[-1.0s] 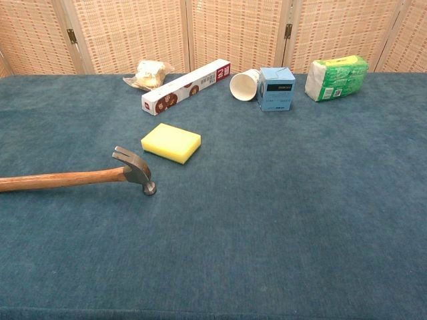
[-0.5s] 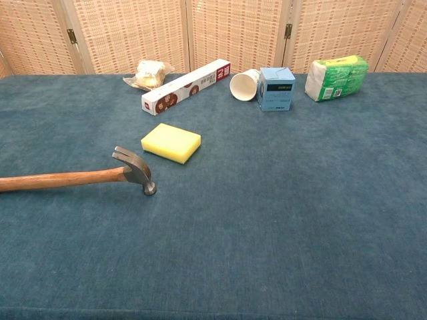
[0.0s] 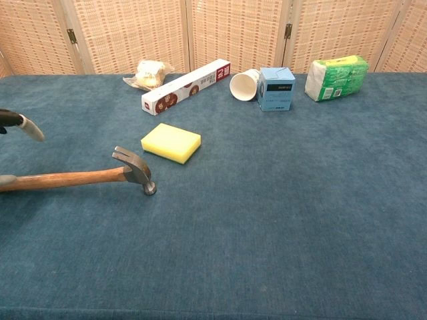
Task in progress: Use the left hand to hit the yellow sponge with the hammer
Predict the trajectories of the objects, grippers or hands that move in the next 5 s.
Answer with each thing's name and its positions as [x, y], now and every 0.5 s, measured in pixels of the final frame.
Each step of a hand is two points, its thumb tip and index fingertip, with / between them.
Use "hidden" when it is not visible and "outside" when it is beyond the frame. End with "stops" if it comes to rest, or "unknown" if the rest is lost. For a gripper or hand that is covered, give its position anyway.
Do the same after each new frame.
wooden-handled claw hammer: [83, 177] [83, 177] [83, 177] [83, 177] [83, 176] [84, 170] [90, 145] [101, 103] [110, 117] [104, 101] [96, 120]
left robot hand: [15, 178]/[43, 140] [59, 191]/[83, 156] [80, 189]/[98, 168] [86, 185]/[101, 172] [88, 182]/[100, 172] [91, 176]/[100, 167] [99, 152]/[109, 145] [111, 109]/[123, 107] [122, 124]/[131, 123] [118, 110]/[123, 113] [112, 128]/[117, 132]

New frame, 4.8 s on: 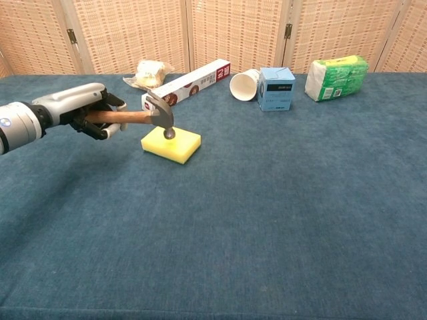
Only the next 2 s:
wooden-handled claw hammer: [103, 117] [87, 124] [78, 142] [79, 164] [80, 167]
left robot hand: [119, 125]/[124, 129] [101, 133]/[107, 136] [87, 155]/[102, 136] [59, 167]/[83, 108] [23, 147]/[41, 74]

